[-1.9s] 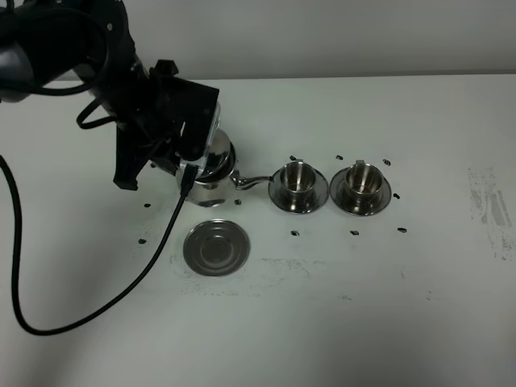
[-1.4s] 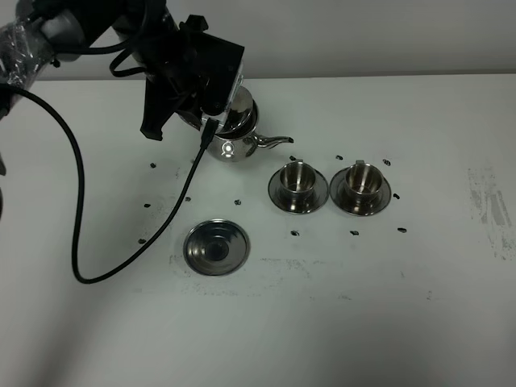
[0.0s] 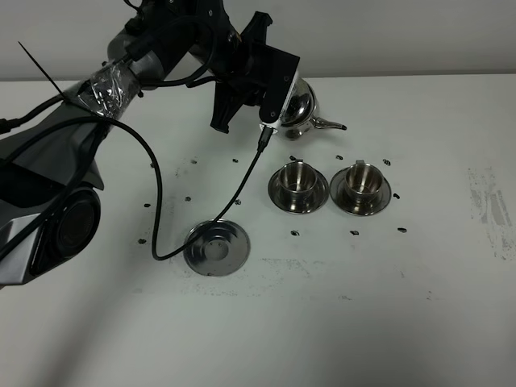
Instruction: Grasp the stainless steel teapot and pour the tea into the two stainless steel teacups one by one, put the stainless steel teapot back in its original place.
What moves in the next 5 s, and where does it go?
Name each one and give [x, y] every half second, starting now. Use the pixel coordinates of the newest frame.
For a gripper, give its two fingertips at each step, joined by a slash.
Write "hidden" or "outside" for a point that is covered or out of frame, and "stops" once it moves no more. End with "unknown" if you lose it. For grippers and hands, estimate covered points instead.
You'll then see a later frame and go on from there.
stainless steel teapot: [292, 109] [303, 111] [312, 112] [314, 109] [315, 107] [325, 106] [327, 106] [327, 107] [327, 109] [324, 113] [322, 116]
black robot gripper: [260, 104]/[263, 96] [272, 104]/[275, 96] [281, 103]/[284, 95] [283, 101]/[286, 93] [284, 97]/[288, 89] [295, 93]/[298, 85] [298, 92]/[301, 84] [298, 92]/[302, 84] [299, 94]/[302, 86] [296, 97]/[299, 89] [295, 99]/[298, 91]

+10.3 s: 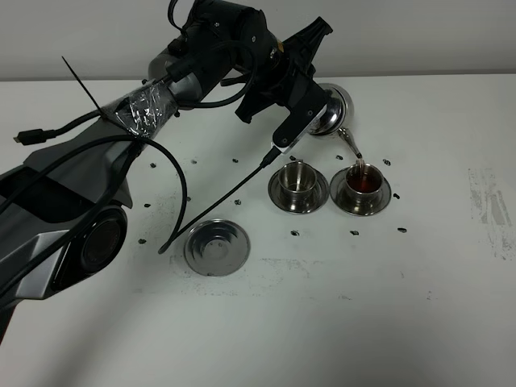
stainless steel teapot: [327, 111] [329, 111] [330, 111] [331, 110] [332, 110] [333, 104] [327, 97] [334, 94] [369, 106] [392, 142] [401, 190]
black robot gripper: [302, 94]/[305, 85] [303, 94]/[306, 85] [304, 93]/[307, 85] [305, 93]/[308, 85] [306, 92]/[309, 84] [304, 91]/[307, 83] [295, 95]/[298, 87] [298, 107]/[299, 97] [324, 131]/[323, 120] [347, 166]/[345, 154] [357, 209]/[356, 198]

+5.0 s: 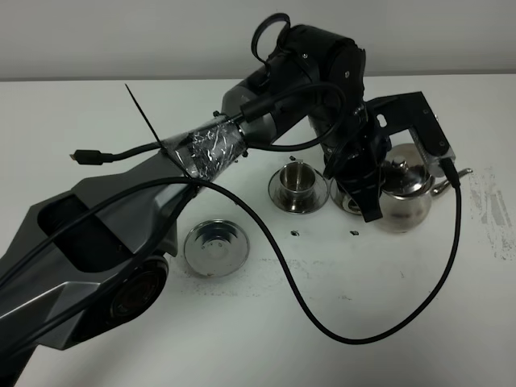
stainless steel teapot: [401, 190] [403, 201] [401, 208] [420, 175] [398, 124] [322, 117] [255, 120] [211, 117] [202, 140] [211, 144] [219, 146]
black robot gripper: [357, 209]/[356, 198] [359, 218]/[358, 207] [359, 224]/[357, 213] [371, 197]/[370, 186] [347, 152]/[346, 140] [275, 145]/[274, 134] [211, 146]/[211, 134] [171, 131]/[174, 120] [164, 143]/[168, 133] [176, 145]/[179, 135] [186, 146]/[189, 137]

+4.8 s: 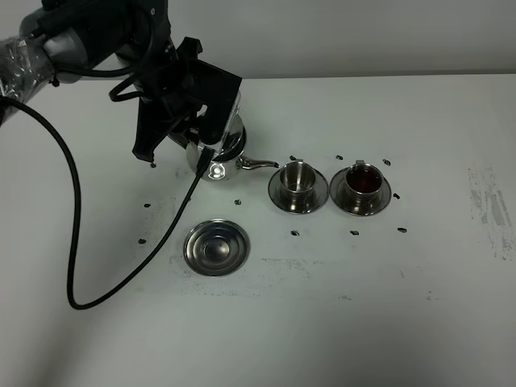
stainless steel teapot: [218, 146] [222, 139] [229, 131] [231, 132] [234, 132] [239, 130] [242, 129] [242, 129] [242, 127] stops
black robot gripper: [184, 146]/[187, 137] [189, 139]/[192, 130] [198, 130]/[201, 121] [201, 128]/[204, 119] [204, 125]/[208, 116] [210, 120]/[213, 112] [214, 116]/[217, 108] [215, 115]/[218, 107] [215, 113]/[218, 105] stops

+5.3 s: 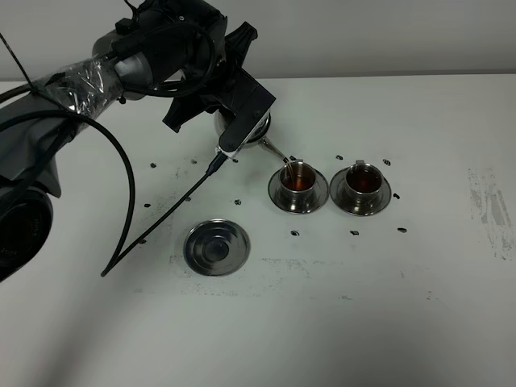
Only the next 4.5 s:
black robot gripper: [216, 109]/[219, 101] [217, 107]/[220, 99] [217, 106]/[221, 98] [220, 106]/[223, 98] [220, 105]/[223, 97] [220, 105]/[224, 97] [221, 105]/[224, 97] [221, 105]/[225, 97] [220, 109]/[223, 101] [216, 123]/[220, 115]

